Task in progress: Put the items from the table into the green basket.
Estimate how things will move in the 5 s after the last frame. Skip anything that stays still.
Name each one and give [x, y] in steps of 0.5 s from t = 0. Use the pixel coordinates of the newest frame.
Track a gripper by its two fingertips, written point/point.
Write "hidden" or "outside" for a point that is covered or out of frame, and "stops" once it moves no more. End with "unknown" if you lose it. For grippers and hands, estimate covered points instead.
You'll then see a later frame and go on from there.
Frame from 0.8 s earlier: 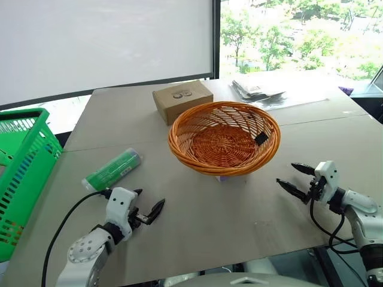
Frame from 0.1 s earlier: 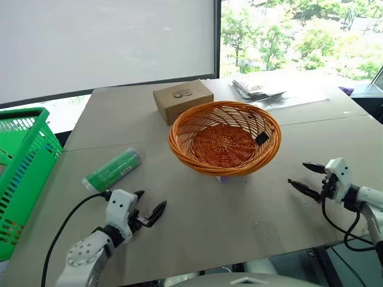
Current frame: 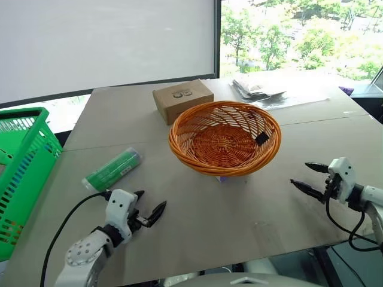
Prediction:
orange wicker basket: [224, 138] [221, 137] [233, 130] [294, 101] [333, 97] [336, 108] [339, 111] [343, 117] [346, 122] [347, 125] [338, 119]
green cylindrical package: [112, 171] [108, 170] [116, 165] [121, 162] [115, 166] [113, 167] [116, 164] hidden hidden hidden hidden
purple tissue pack: [229, 158] [226, 157] [233, 157] [238, 157] [232, 157] [230, 157] [234, 158] [239, 159] [243, 160] [245, 160] [236, 159]
left gripper: [145, 191]/[167, 201] [138, 179]/[152, 204] [146, 174]/[160, 202] [159, 154]/[173, 183] [142, 145]/[161, 168] [119, 152]/[137, 168] [108, 159]/[121, 171] outside outside [17, 125]/[28, 127] [87, 144]/[100, 159]
right gripper: [305, 163]/[290, 180] [308, 123]/[299, 154] [276, 138]/[271, 152] [303, 123]/[299, 131] [323, 117]/[318, 135] [294, 128]/[290, 153] [259, 136]/[259, 162] [252, 122]/[252, 148] [245, 108]/[245, 134] [246, 120]/[244, 146] [245, 136]/[246, 160]

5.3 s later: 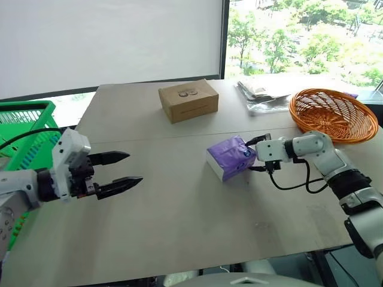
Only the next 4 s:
orange wicker basket: [333, 116] [334, 116] [335, 115] [339, 117] [336, 115] [317, 108] [318, 108] [339, 116] [351, 123]
purple tissue pack: [231, 158] [223, 151] [218, 146] [221, 160] [218, 160] [212, 157] [148, 118] [11, 93] [25, 135]
left gripper: [130, 155]/[143, 178] [142, 161]/[154, 184] [154, 151]/[168, 170] [181, 148]/[194, 172] [212, 152]/[214, 181] [215, 157]/[215, 166] [148, 113]/[152, 122] [11, 87]/[15, 95] [10, 117]/[25, 124]
right gripper: [245, 145]/[248, 168] [236, 148]/[236, 153] [226, 136]/[226, 141] [219, 145]/[218, 156] [268, 158]/[263, 174] [278, 164]/[271, 180] [251, 137]/[246, 156] [214, 109]/[211, 130] [209, 105]/[203, 124]

